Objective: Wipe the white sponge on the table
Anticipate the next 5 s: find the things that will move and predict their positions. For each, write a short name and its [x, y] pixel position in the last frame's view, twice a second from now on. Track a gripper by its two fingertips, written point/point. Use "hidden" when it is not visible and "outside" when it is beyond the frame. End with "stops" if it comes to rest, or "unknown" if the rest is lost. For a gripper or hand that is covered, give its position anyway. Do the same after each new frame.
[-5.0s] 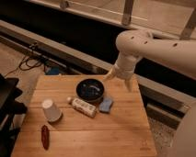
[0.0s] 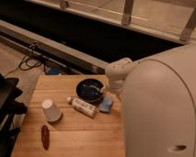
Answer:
robot's right gripper: [103, 93]/[122, 102] [103, 94]/[122, 103] [107, 94]/[124, 105] [106, 97]/[123, 108] [103, 97]/[120, 108] [101, 98]/[118, 109] [101, 101]/[118, 110] [98, 105]/[116, 113] [98, 106]/[111, 111] [99, 106]/[106, 108] [100, 105]/[105, 106]

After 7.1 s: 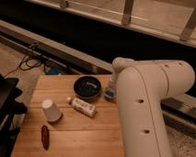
blue sponge: [110, 94] [117, 97] [116, 102] [107, 105] [112, 102] [117, 99] [120, 97] [117, 98] [113, 102] [108, 105] [104, 109]
white labeled bottle: [83, 107] [83, 107] [83, 107] [83, 107] [81, 107] [79, 106] stops
robot's right gripper: [107, 95]/[111, 97] [114, 96]/[119, 98] [116, 102]/[121, 104] [102, 106]/[107, 108] [94, 105]/[99, 106] [106, 99]/[110, 101] [118, 97]/[122, 99] [113, 99]/[118, 101] [114, 103]/[119, 105] [114, 111]/[119, 113] [102, 111]/[107, 113]

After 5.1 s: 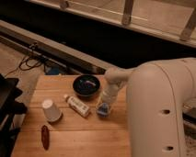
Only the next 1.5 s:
blue sponge: [104, 110] [104, 107] [104, 106] [102, 100]
robot's right gripper: [101, 111]/[106, 112] [101, 108]/[105, 110] [102, 107]/[107, 108] [100, 102]/[104, 103]

